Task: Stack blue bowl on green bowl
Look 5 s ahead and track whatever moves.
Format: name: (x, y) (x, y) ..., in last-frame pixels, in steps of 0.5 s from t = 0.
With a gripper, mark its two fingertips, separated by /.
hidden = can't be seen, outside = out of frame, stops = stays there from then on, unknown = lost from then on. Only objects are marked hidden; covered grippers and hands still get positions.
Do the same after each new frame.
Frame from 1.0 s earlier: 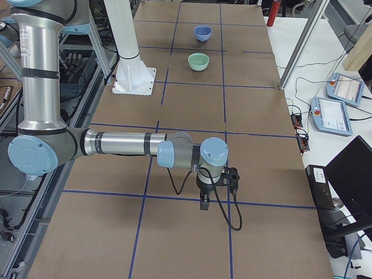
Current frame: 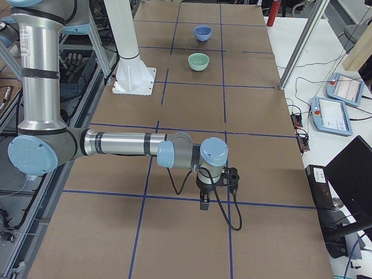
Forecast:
blue bowl: (202, 33) (202, 33) (202, 33) (202, 33) (202, 33) (203, 30) (203, 31) (201, 43) (199, 54) (198, 58) (198, 58)
left gripper: outside (204, 15)/(204, 13) (203, 19)/(203, 17) (203, 24)/(203, 22) (202, 28)/(202, 27) (202, 25)/(202, 24) (202, 26)/(201, 25) (199, 37)/(199, 36) (197, 49)/(196, 48) stops

